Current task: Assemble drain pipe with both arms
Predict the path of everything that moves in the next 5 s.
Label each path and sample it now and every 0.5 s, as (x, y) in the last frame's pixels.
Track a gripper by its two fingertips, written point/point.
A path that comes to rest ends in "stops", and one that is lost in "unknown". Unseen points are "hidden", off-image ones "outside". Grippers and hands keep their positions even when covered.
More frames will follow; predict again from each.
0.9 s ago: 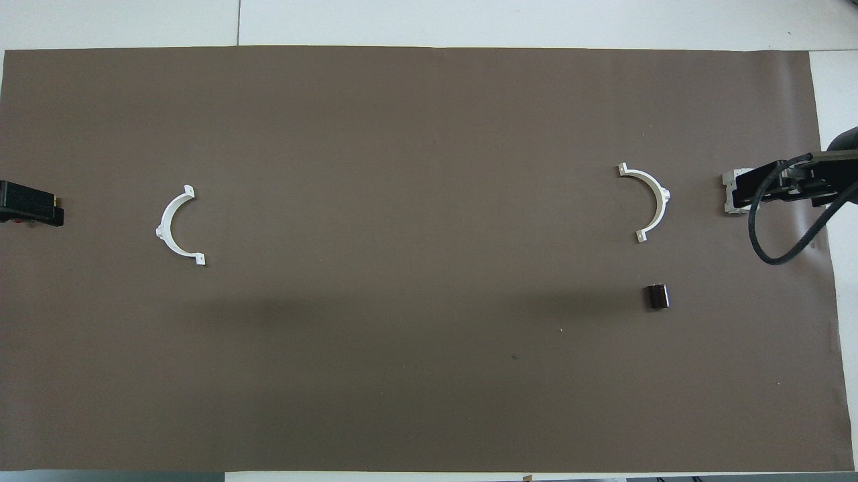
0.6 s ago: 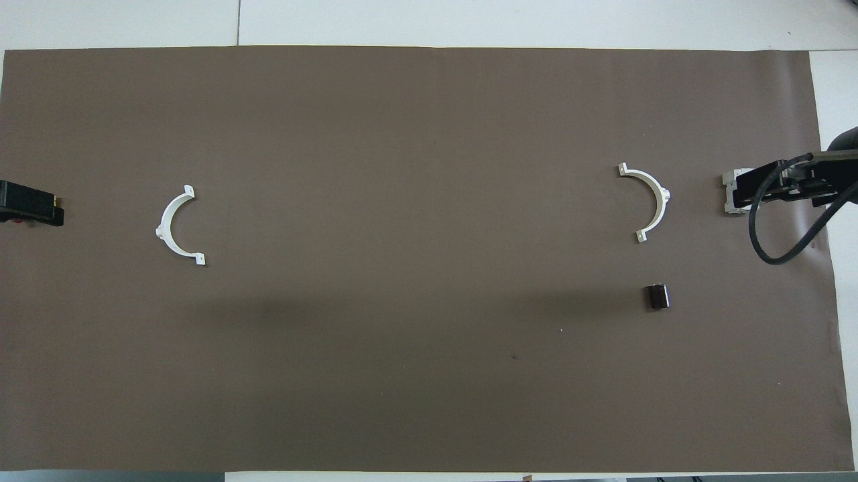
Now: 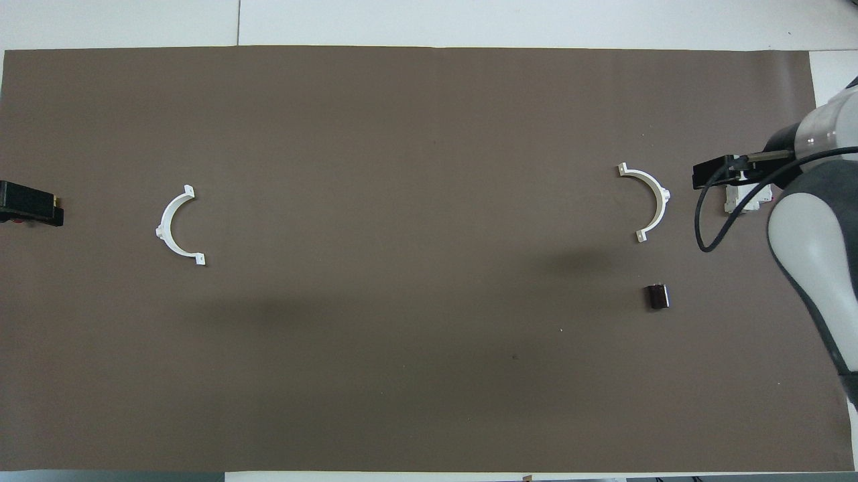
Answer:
white half-ring pipe clamp: (180, 225) (180, 225) (180, 225) (180, 225) (180, 225) (178, 227) (174, 219) (189, 199) (232, 194) (300, 199) (335, 209)
white half-ring pipe clamp: (646, 202) (646, 202) (646, 202) (643, 201) (583, 185) (482, 196) (435, 216) (428, 224) stops
robot's left gripper: (54, 217)/outside (79, 209)/(11, 214) (130, 210)/(73, 215) (158, 218)/(108, 223) (170, 223)/(123, 228) (167, 227)/(142, 230) (159, 223)/(149, 225) (172, 197)/(161, 199) (241, 199)/(230, 201) (310, 209)/(299, 210) (358, 216)/(348, 216)
robot's right gripper: (760, 177)/(696, 182) (699, 179)/(651, 187) (678, 183)/(639, 194) (666, 191)/(655, 195) (616, 174)/(606, 176) (475, 197)/(464, 198) (448, 215)/(439, 217) (448, 218)/(436, 221) (492, 183)/(444, 190) (679, 156)/(615, 155) (767, 171)/(695, 171)

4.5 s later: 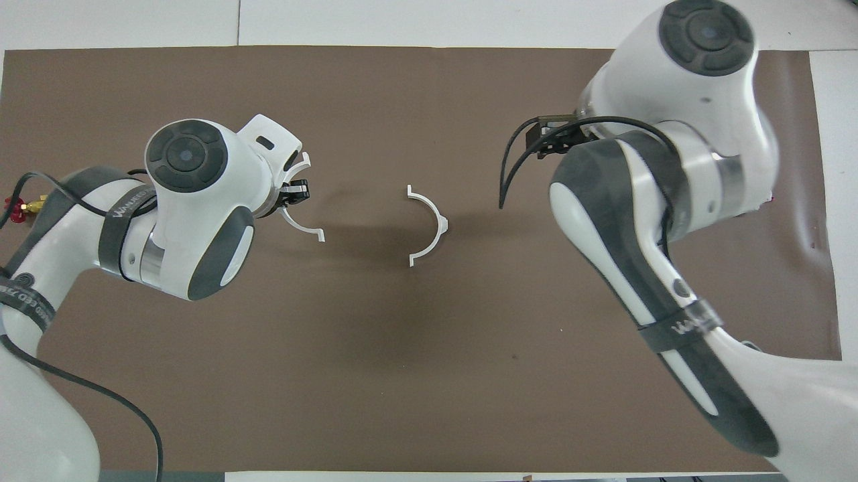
white half-ring pipe clamp: (298, 198) (333, 208) (367, 219) (389, 225) stops
robot's left gripper: (305, 208)/(295, 209) (356, 214)/(346, 215) (372, 224)/(362, 224) (377, 224)/(367, 224) (378, 226)/(368, 226) (378, 225)/(369, 225) (378, 225)/(369, 225) (381, 223)/(369, 224) (396, 220)/(349, 221) (327, 194)/(277, 204) (224, 191)/(169, 202)
robot's right gripper: (668, 155)/(604, 154) (765, 171)/(693, 171) (778, 205)/(705, 206) (782, 213)/(710, 213) (804, 206)/(731, 204) (812, 205)/(740, 200) (816, 200)/(743, 195) stops

